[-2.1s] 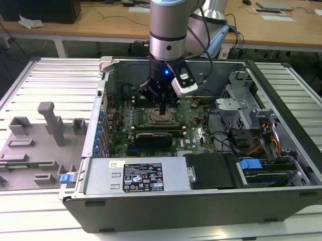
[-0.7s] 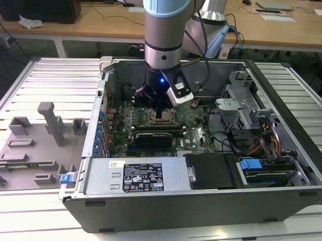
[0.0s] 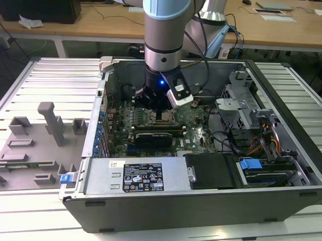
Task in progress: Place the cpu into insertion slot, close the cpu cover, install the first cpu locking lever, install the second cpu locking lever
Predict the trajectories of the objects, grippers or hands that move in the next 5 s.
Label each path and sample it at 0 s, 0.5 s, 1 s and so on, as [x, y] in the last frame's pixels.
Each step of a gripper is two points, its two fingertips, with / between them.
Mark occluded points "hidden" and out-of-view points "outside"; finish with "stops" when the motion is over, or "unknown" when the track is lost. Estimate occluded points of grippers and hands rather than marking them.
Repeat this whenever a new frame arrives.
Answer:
gripper: [159, 117]/[159, 117] [156, 118]/[156, 118] [155, 119]/[155, 119] [154, 120]/[154, 120] [154, 122]/[154, 122] [154, 121]/[154, 121] [152, 122]/[152, 122] [151, 123]/[151, 123] stops

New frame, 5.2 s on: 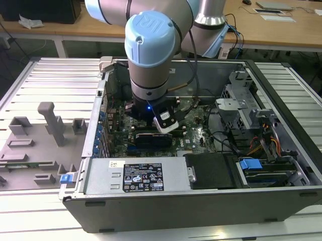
gripper: [150, 124]/[150, 124] [149, 124]/[149, 124] [148, 124]/[148, 124] [147, 124]/[147, 124] [147, 124]/[146, 124] [146, 124]/[146, 124] [146, 119]/[146, 119] [147, 119]/[147, 119] [154, 119]/[154, 119] [160, 119]/[160, 119] [161, 118]/[161, 118]

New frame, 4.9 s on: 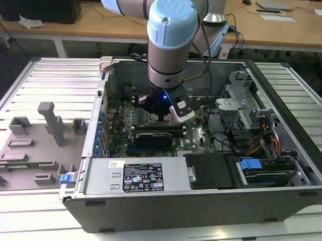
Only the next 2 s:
gripper: [161, 118]/[161, 118] [161, 115]/[161, 115] [161, 114]/[161, 114] stops

